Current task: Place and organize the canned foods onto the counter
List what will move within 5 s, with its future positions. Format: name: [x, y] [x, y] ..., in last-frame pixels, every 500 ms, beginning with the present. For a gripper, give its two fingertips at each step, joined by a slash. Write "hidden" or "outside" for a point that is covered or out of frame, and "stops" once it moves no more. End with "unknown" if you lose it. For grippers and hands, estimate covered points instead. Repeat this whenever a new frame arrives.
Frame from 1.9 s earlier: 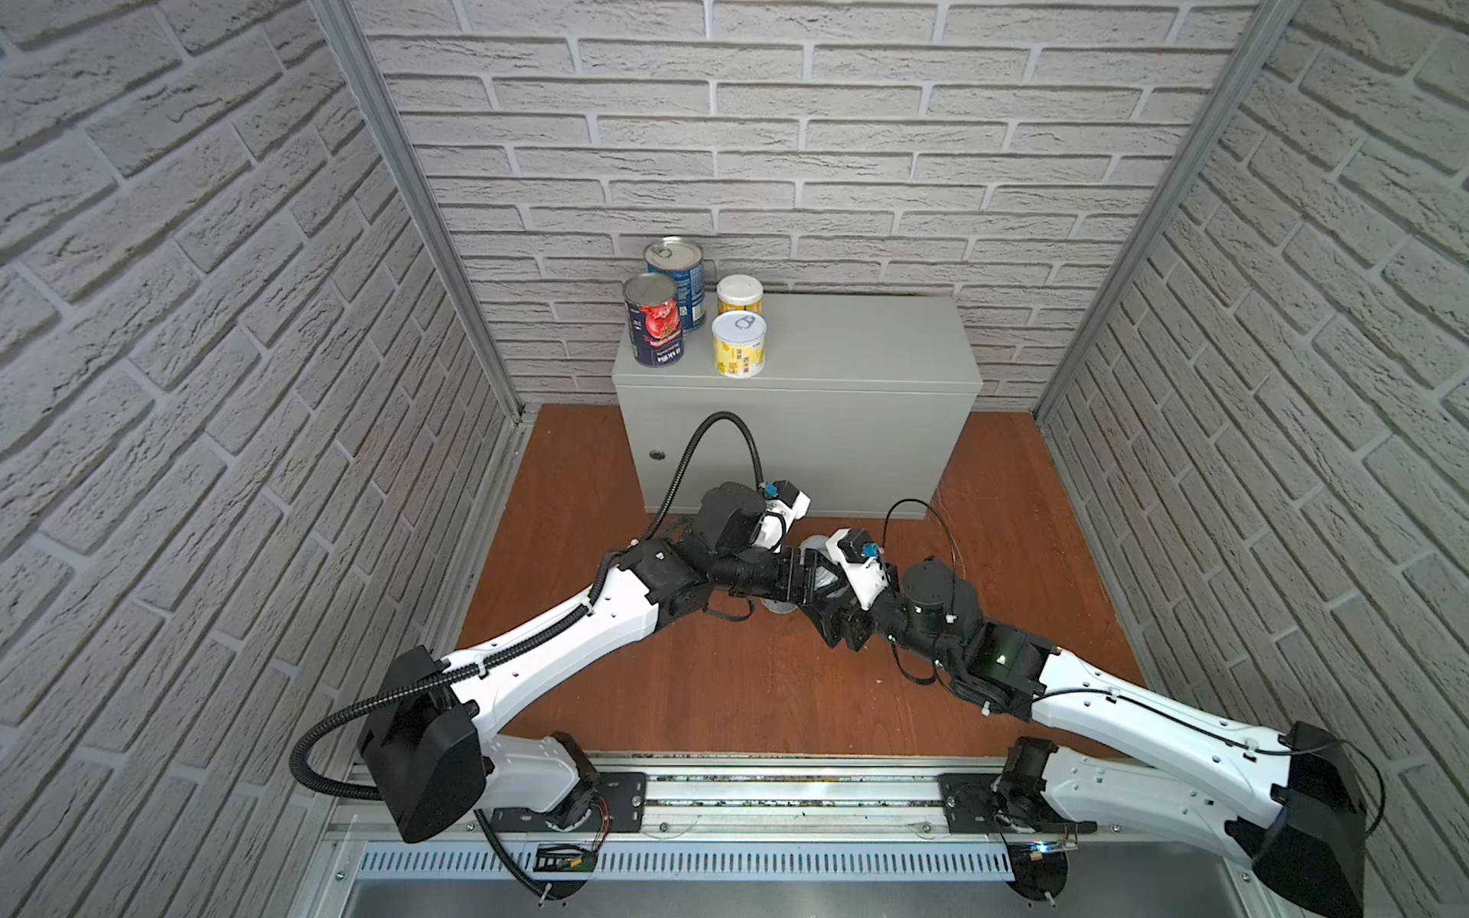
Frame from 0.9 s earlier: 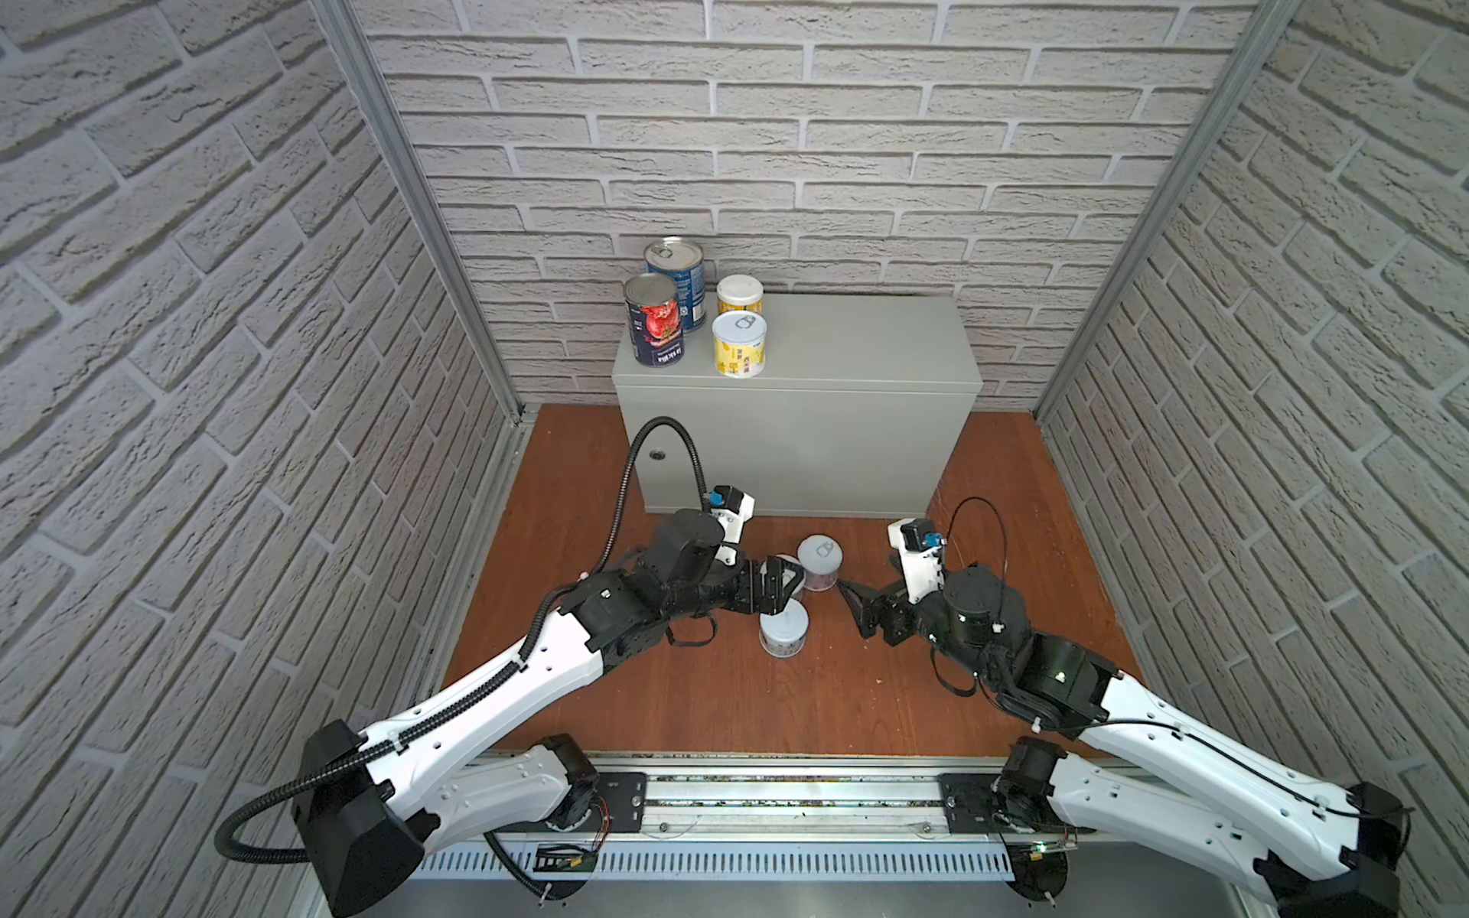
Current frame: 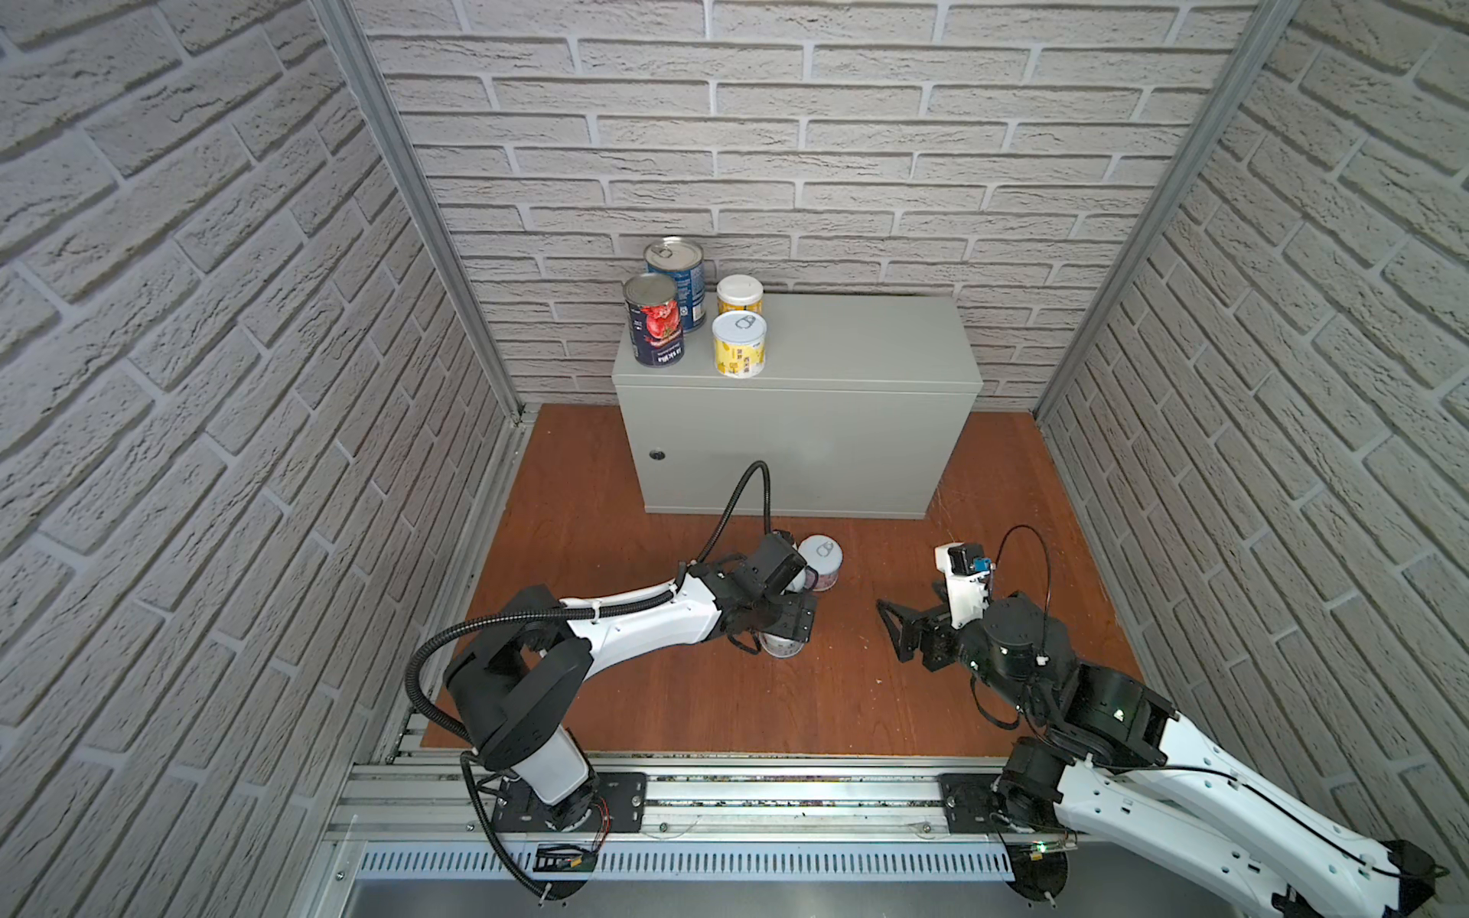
light blue can: [783, 629] [783, 624] [784, 623] [778, 607] [782, 587] [794, 588] [808, 592] [810, 592] [828, 588] [848, 584] [852, 535]
robot's left gripper: [760, 605]/[811, 619] [766, 601]/[808, 614] [761, 608]/[807, 626] [757, 606]/[798, 622] [756, 556]/[797, 562] [776, 579]/[814, 582] [799, 593]/[836, 597] [801, 592]/[838, 595] [799, 583]/[845, 582] [764, 569]/[812, 567] [694, 559]/[748, 561]
robot's right gripper: [879, 603]/[932, 586] [876, 610]/[930, 592] [871, 609]/[926, 591] [859, 623]/[907, 596] [817, 639]/[855, 597] [796, 621]/[834, 576] [784, 610]/[819, 565] [784, 605]/[812, 569] [797, 601]/[826, 568] [819, 590]/[855, 566] [822, 543]/[863, 525]

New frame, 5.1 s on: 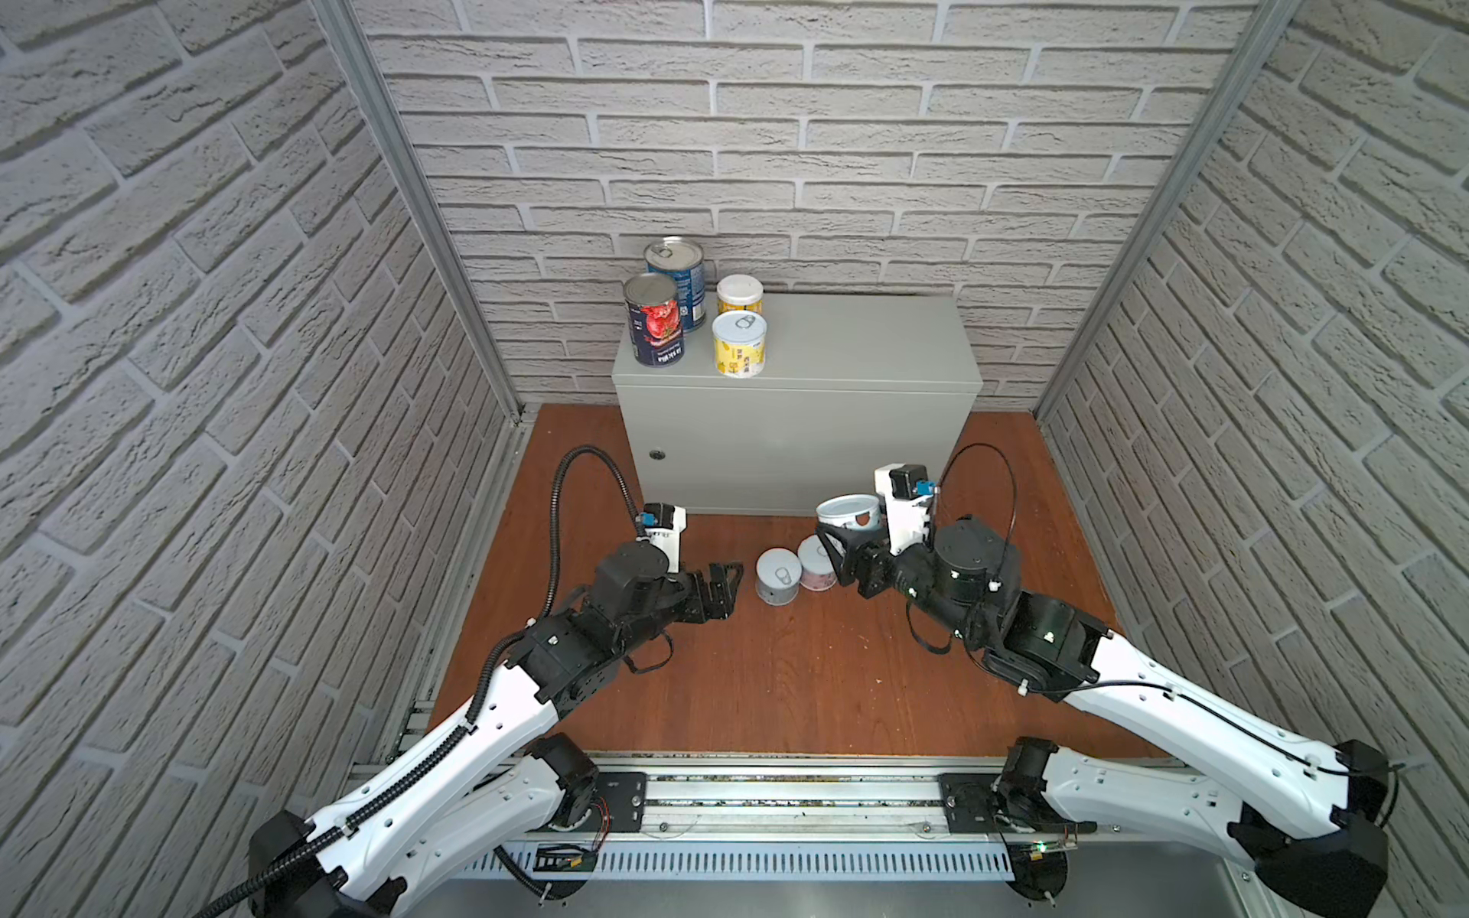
light blue can: [852, 523] [810, 431] [845, 335] [921, 327] [936, 325] stops
robot's left gripper: [687, 566]/[741, 568] [662, 580]/[717, 583] [648, 588]/[704, 590] [637, 585]/[695, 585] [644, 583]/[702, 582] [655, 579]/[713, 577] [672, 569]/[730, 568] [696, 560]/[754, 564] [699, 560]/[758, 564] [705, 565]/[763, 570] [748, 565]/[804, 573]
robot's right gripper: [819, 525]/[860, 508] [779, 428]/[827, 411] [818, 326]/[869, 322] [913, 306]/[962, 313] [916, 299]/[962, 307] [909, 315]/[971, 324] [911, 342]/[973, 351] [910, 372]/[972, 377] [906, 398]/[965, 403] [920, 452]/[980, 457] [909, 560]/[962, 558]

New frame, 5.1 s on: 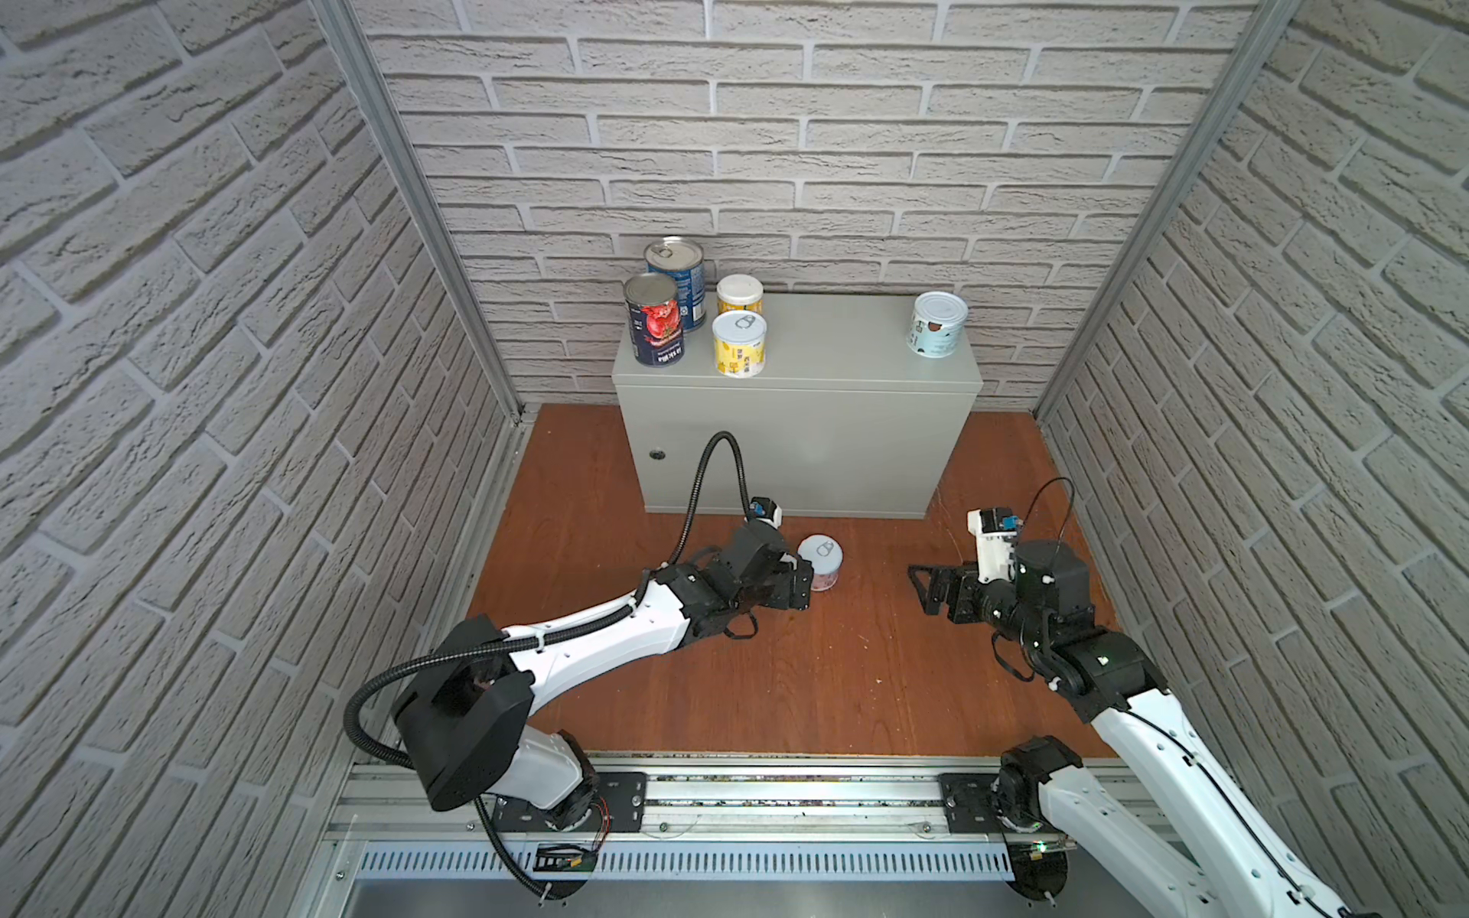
robot's left gripper: [757, 565]/[812, 574] [785, 555]/[839, 570] [795, 548]/[847, 565] [802, 551]/[853, 570] [802, 546]/[852, 567] [803, 544]/[849, 566] [812, 550]/[849, 571] [826, 556]/[863, 578] [823, 558]/[859, 581] [794, 543]/[834, 558] [785, 535]/[826, 547]
robot's right gripper: [909, 569]/[961, 567] [908, 589]/[957, 588] [917, 597]/[968, 596] [914, 600]/[964, 597] [913, 601]/[964, 598] [914, 600]/[965, 598] [914, 600]/[966, 598] [914, 600]/[966, 598] [915, 599]/[965, 598] [907, 594]/[951, 591] [892, 602]/[933, 595]

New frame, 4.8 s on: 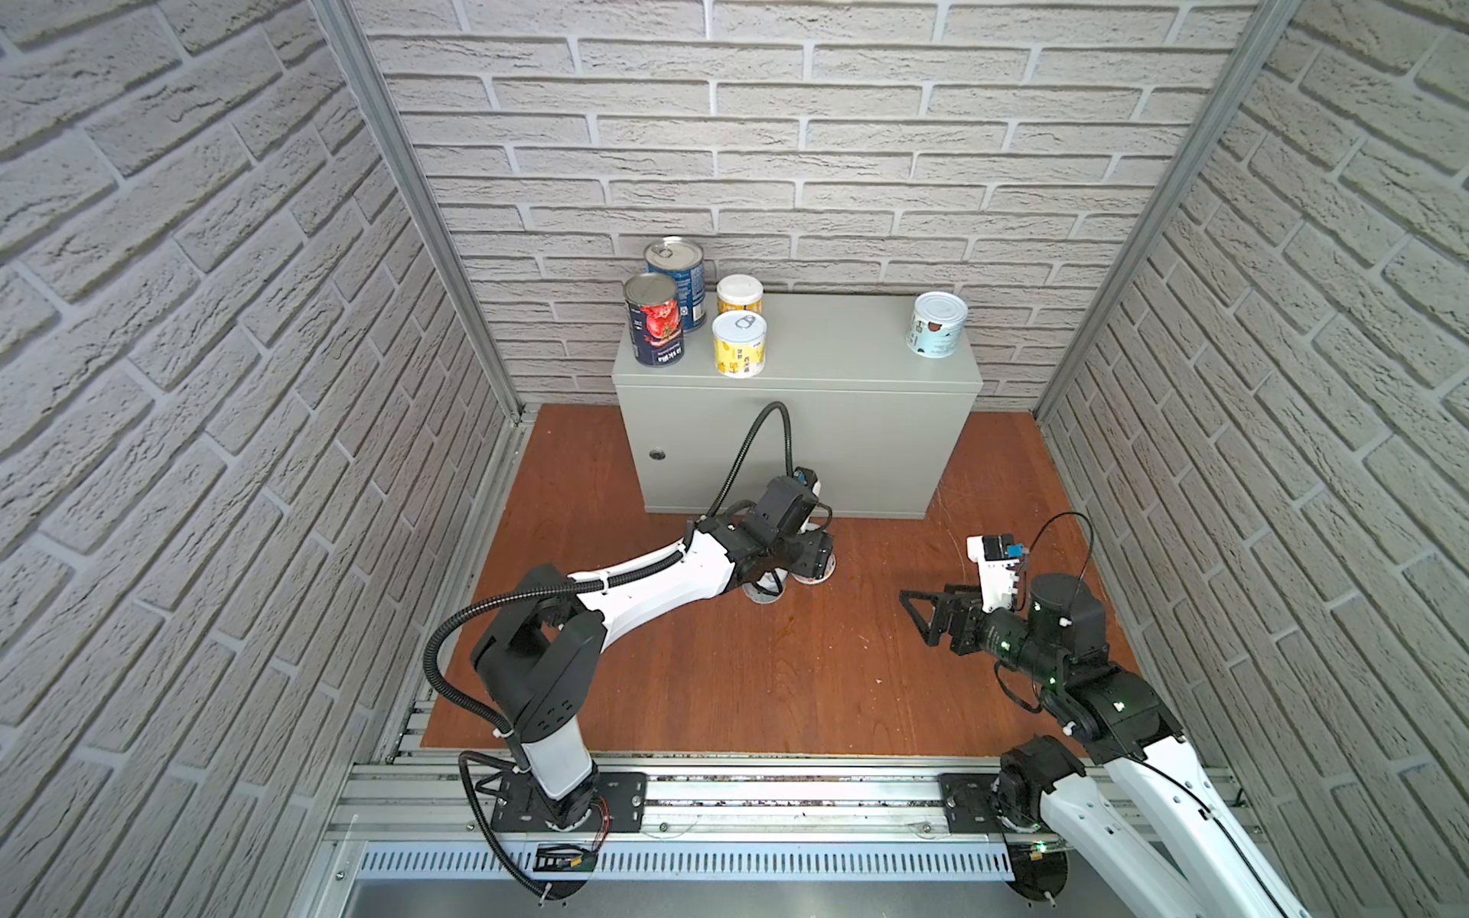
pink can: [810, 558] [785, 564] [760, 570] [734, 576] [747, 582] [759, 588] [764, 590] [766, 588] [771, 588] [778, 588] [799, 586]
robot's left gripper: [789, 537]/[830, 550] [765, 528]/[807, 538] [736, 538]/[779, 546] [707, 556]/[752, 563] [708, 574]/[753, 581] [729, 582]/[772, 587] [739, 585]/[780, 588] [747, 585]/[787, 587] [744, 579]/[796, 580] [743, 577]/[795, 577] [724, 559]/[779, 561]
robot's right gripper: [900, 596]/[943, 591] [865, 615]/[907, 600] [798, 630]/[837, 602] [755, 620]/[793, 584] [741, 621]/[776, 584] [738, 621]/[772, 584] [737, 617]/[769, 583] [741, 613]/[770, 583] [745, 604]/[776, 577] [750, 606]/[783, 581] [764, 605]/[799, 581]

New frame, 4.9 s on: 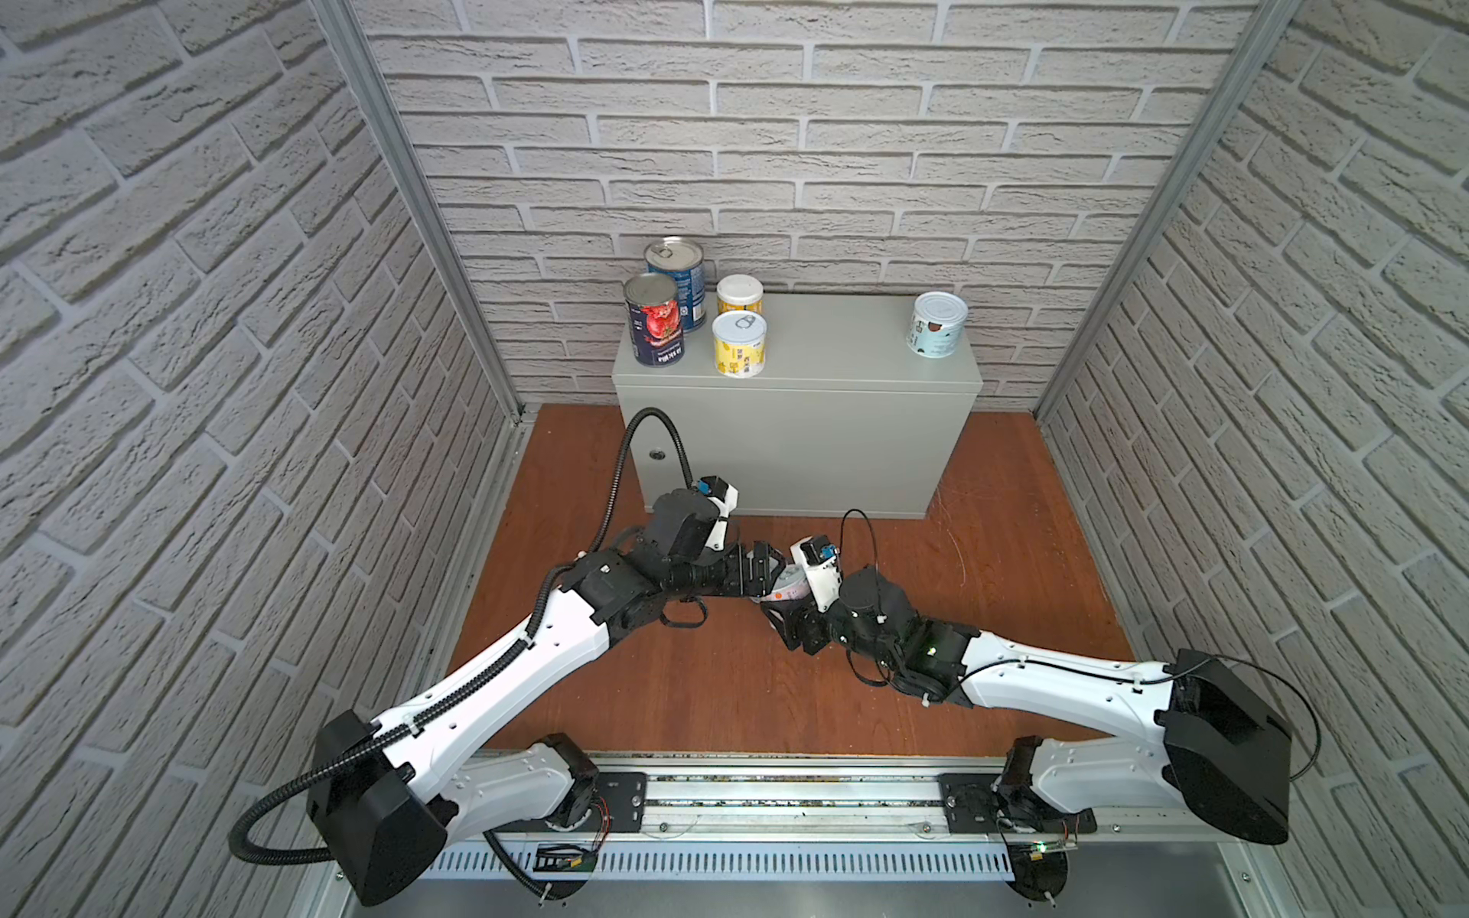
pink can: [787, 590] [846, 573] [904, 556] [931, 504] [901, 395] [856, 321] [823, 314] [808, 314] stops
robot's left gripper: [730, 563]/[784, 564] [686, 562]/[744, 565] [680, 558]/[738, 564] [696, 570]/[751, 578] [691, 580]/[746, 587] [680, 588]/[735, 593] [674, 592]/[730, 595] [665, 593]/[722, 595] [671, 586]/[729, 589] [684, 582]/[741, 589] [702, 585]/[757, 594]
robot's right gripper: [761, 606]/[796, 582] [798, 595]/[837, 571] [891, 579]/[938, 561] [898, 508]/[953, 491] [885, 381]/[942, 369] [823, 323]/[869, 312] [796, 304]/[838, 295] [784, 304]/[833, 295] [813, 315]/[870, 303] [892, 386]/[949, 376] [869, 507]/[916, 496]

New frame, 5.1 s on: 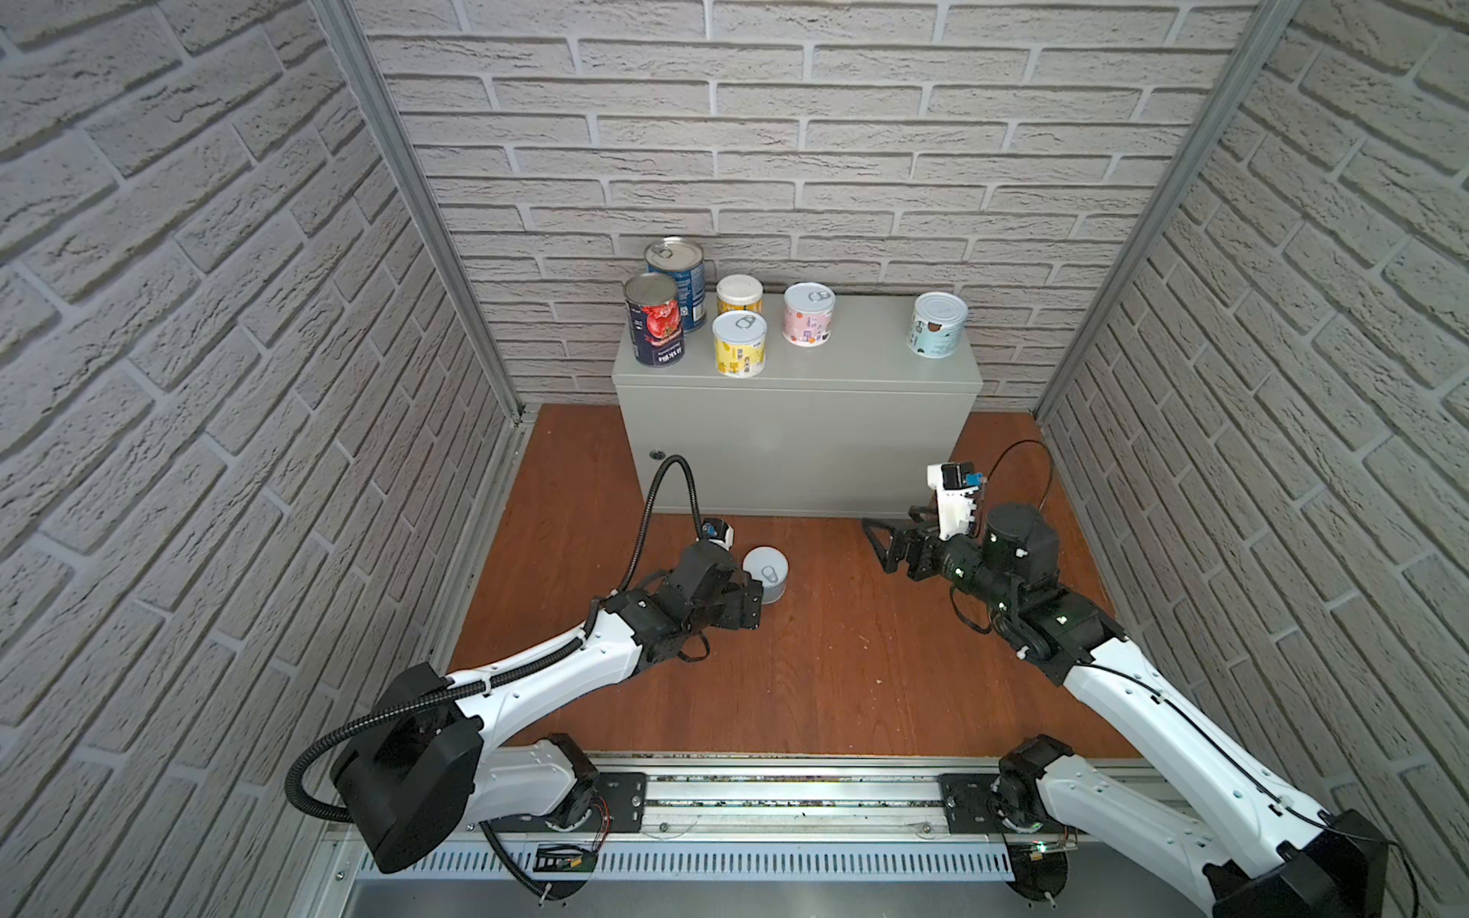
grey can: [764, 574] [764, 574] [764, 574] [764, 574] [764, 574] [764, 574] [766, 573] [773, 563] [782, 565] [794, 569] [801, 568]
robot's left gripper: [706, 583]/[761, 593] [730, 565]/[783, 577] [739, 563]/[791, 575] [742, 560]/[794, 572] [739, 567]/[790, 579] [745, 563]/[785, 573] [744, 568]/[784, 578] [753, 547]/[794, 553] [758, 550]/[800, 558] [775, 553]/[815, 566] [784, 555]/[823, 570]
robot's right gripper: [864, 521]/[909, 511] [862, 550]/[906, 537] [865, 561]/[910, 551] [868, 564]/[914, 554] [875, 561]/[922, 554] [873, 564]/[919, 558] [853, 571]/[893, 560] [818, 610]/[853, 575] [809, 604]/[843, 565] [798, 601]/[832, 562] [789, 589]/[823, 553]

